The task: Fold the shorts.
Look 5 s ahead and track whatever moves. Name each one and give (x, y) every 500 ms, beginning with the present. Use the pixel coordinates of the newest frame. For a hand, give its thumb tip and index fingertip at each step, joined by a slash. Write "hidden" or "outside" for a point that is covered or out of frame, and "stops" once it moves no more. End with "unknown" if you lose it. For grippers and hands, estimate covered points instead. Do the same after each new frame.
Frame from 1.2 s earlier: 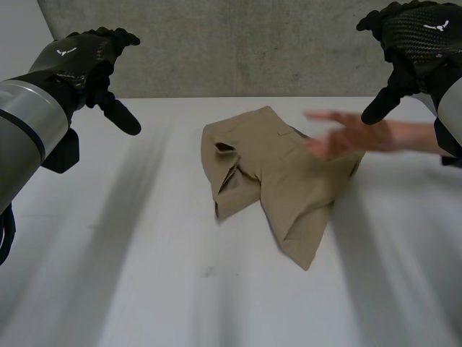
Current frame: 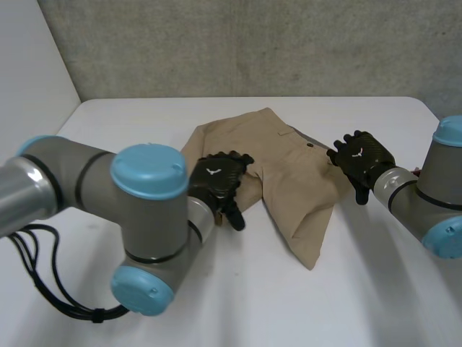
khaki shorts: (269, 171) (265, 171) (261, 169) (245, 182) (233, 192) (235, 192) (236, 193) (217, 164) (244, 201) (239, 59) (234, 86)
left robot hand: (239, 227)/(251, 160) (278, 231)/(286, 179) (274, 215)/(274, 191) (213, 218)/(224, 172) (166, 228)/(180, 168) (166, 239)/(166, 205) (162, 223)/(161, 205) (141, 173)/(148, 149) (143, 167)/(158, 139) outside outside
right robot hand: (362, 202)/(330, 153) (351, 185)/(327, 151) (347, 171)/(329, 145) (316, 193)/(302, 169) (292, 211)/(280, 189) (298, 221)/(285, 184) (312, 232)/(298, 188) (345, 153)/(332, 127) (350, 145)/(332, 119) outside outside

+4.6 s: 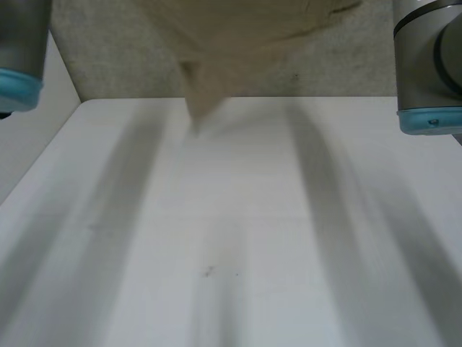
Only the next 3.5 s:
khaki shorts: (235, 20) (234, 102) (233, 184) (232, 233) (229, 232) (222, 233) (218, 235) (218, 235)
left robot hand: outside outside outside (163, 267)/(193, 203) (173, 200)/(193, 166) (145, 196)/(156, 169) (143, 198)/(160, 156) (160, 202)/(178, 166)

